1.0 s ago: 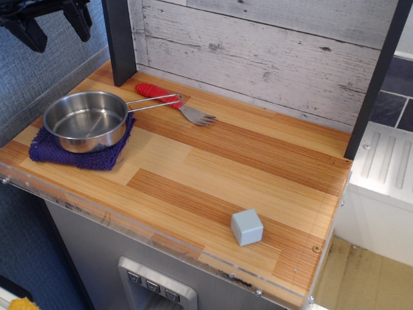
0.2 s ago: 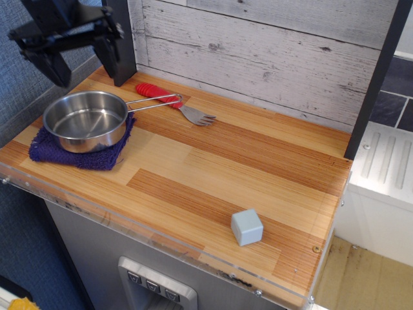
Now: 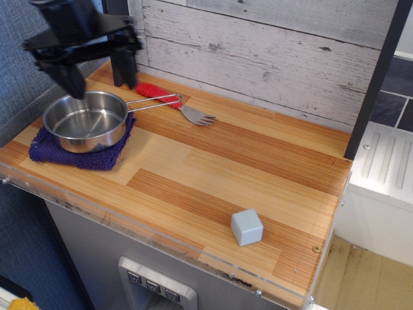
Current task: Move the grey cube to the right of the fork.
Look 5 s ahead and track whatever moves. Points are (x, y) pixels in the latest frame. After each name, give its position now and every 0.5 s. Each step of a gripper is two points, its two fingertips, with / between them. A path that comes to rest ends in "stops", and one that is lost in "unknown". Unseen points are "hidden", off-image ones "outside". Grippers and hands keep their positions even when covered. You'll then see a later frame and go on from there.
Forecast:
grey cube: (247, 227) (247, 227) (247, 227) (247, 227) (247, 227) (244, 226) (239, 223) (229, 219) (221, 181) (243, 116) (261, 105)
black robot gripper: (79, 98)/(132, 88) (138, 130)/(198, 122) (191, 177)/(250, 176) (191, 215)/(246, 229) (212, 215)/(259, 242) (211, 217)/(251, 245) (213, 225)/(245, 249) (209, 226)/(234, 244) (204, 191)/(230, 206) (226, 128)/(251, 140) (244, 116)/(267, 127)

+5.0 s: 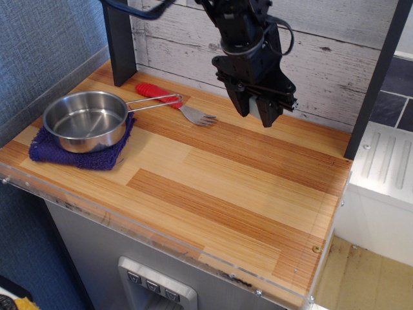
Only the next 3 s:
grey cube: (261, 105) (264, 118) (265, 127) (261, 126) stops
black robot gripper: (244, 116)/(267, 127) (247, 127)/(268, 137) (248, 136)/(268, 145) (241, 132)/(268, 143) (236, 128)/(272, 143) (227, 96)/(267, 111) (217, 61)/(261, 77)

